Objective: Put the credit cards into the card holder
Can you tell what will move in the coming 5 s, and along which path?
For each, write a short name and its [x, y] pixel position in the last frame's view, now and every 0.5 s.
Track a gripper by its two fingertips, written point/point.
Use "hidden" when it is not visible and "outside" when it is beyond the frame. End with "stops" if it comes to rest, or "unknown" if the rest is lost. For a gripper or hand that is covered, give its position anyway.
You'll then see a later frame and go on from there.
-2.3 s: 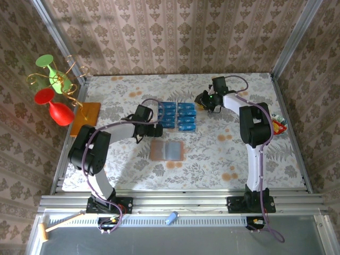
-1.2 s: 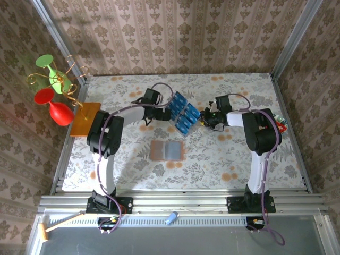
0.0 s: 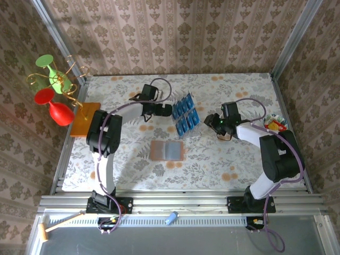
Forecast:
robot's left gripper: [153, 110]/[169, 111] [148, 107]/[163, 108] [155, 105]/[170, 106] [163, 103]/[178, 104] [137, 108]/[154, 106] [127, 129]/[143, 123] stops
robot's right gripper: [206, 121]/[211, 125] [208, 126]/[212, 130] [211, 123]/[215, 127] [211, 126]/[216, 130] [186, 116]/[192, 117] [179, 123]/[184, 123] [181, 126]/[186, 125] [181, 126]/[186, 125] [185, 126]/[191, 124] [185, 126]/[190, 124] [183, 127]/[187, 126]

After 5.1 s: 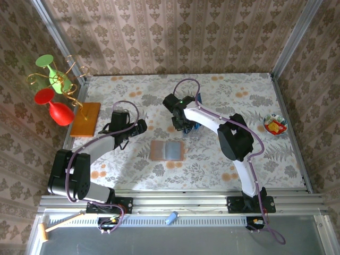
blue credit card: [184, 126] [185, 126] [184, 125] [182, 120] [175, 136] [168, 143] [169, 145] [168, 135] [167, 125] [169, 118] [168, 118]
robot's left gripper: [127, 131]/[143, 125] [127, 131]/[143, 125] [127, 131]/[143, 125] [127, 132]/[143, 127] [132, 138]/[149, 134] [134, 145]/[151, 143] [133, 143]/[151, 142] [130, 143]/[149, 141] [123, 142]/[142, 136] [124, 139]/[142, 133] [125, 136]/[144, 130]
robot's right gripper: [183, 127]/[187, 126] [184, 126]/[186, 125] [184, 125]/[184, 125] [183, 118]/[183, 118] [175, 135]/[176, 135] [170, 142]/[170, 142] [171, 145]/[171, 145] [169, 136]/[170, 136] [171, 122]/[171, 122] [172, 117]/[172, 117] [171, 117]/[171, 117]

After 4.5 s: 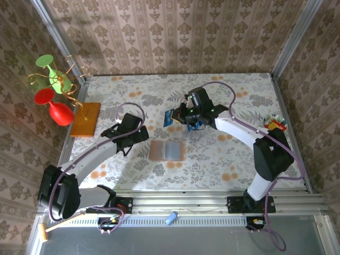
blue credit card: [169, 118] [168, 118] [168, 126] [169, 134] [171, 142] [172, 147] [172, 148] [172, 150] [173, 150] [175, 149] [176, 149]
robot's left gripper: [124, 139]/[142, 133] [125, 136]/[144, 130] [127, 134]/[145, 128] [133, 132]/[151, 129] [137, 137]/[155, 137] [136, 142]/[154, 144] [136, 143]/[154, 144] [139, 144]/[156, 146] [141, 145]/[158, 149] stops
robot's right gripper: [172, 117]/[172, 117] [170, 117]/[171, 117] [171, 125]/[171, 125] [177, 134]/[177, 134] [174, 143]/[175, 143] [172, 149]/[172, 149] [174, 150]/[174, 150] [176, 150]/[176, 150] [175, 148]/[175, 148] [177, 146]/[177, 146] [179, 147]/[179, 147]

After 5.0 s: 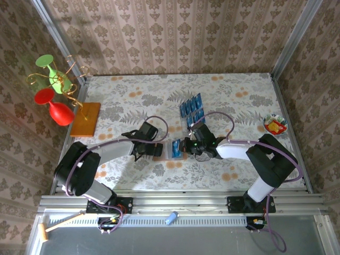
blue credit card: [176, 149] [175, 147] [174, 145] [173, 145] [173, 146] [173, 147] stops
robot's right gripper: [179, 147]/[179, 147] [179, 146]/[180, 146] [176, 144]/[176, 144] [175, 145]/[176, 145] [176, 145]/[176, 145] [177, 146]/[177, 146] [172, 146]/[173, 146] [173, 147]/[174, 147] stops

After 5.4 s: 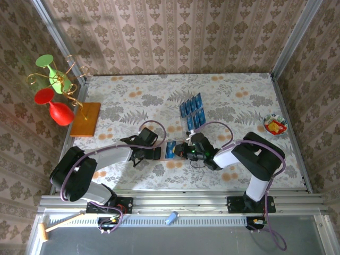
robot's left gripper: [138, 151]/[156, 153] [138, 151]/[156, 153] [138, 151]/[156, 153] [137, 150]/[155, 152] [137, 150]/[155, 152] [137, 150]/[155, 152] [138, 150]/[156, 152] [138, 150]/[156, 152] [132, 148]/[150, 148] stops
robot's right gripper: [173, 150]/[174, 150] [173, 150]/[173, 150] [172, 150]/[173, 150] [172, 151]/[172, 151] [169, 149]/[172, 150] [163, 145]/[172, 149] [162, 145]/[174, 149] [165, 147]/[178, 150] [176, 147]/[179, 147] [180, 149]/[180, 149] [178, 150]/[179, 150]

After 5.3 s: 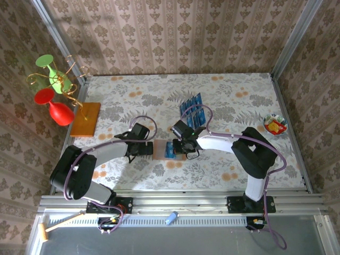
blue credit card: [170, 150] [168, 150] [167, 150] [164, 149] [163, 149] [162, 149] [162, 149] [162, 149] [162, 149] stops
robot's left gripper: [130, 149]/[148, 149] [131, 149]/[149, 149] [131, 148]/[149, 148] [132, 148]/[150, 148] [132, 148]/[150, 148] [132, 148]/[150, 148] [132, 143]/[150, 142] [134, 140]/[152, 140] stops
robot's right gripper: [178, 150]/[178, 150] [176, 150]/[177, 150] [173, 149]/[174, 149] [169, 149]/[170, 149] [166, 149]/[167, 149] [166, 147]/[167, 147] [168, 144]/[168, 144] [168, 145]/[169, 145] [169, 147]/[169, 147] [168, 148]/[168, 148] [166, 148]/[166, 148]

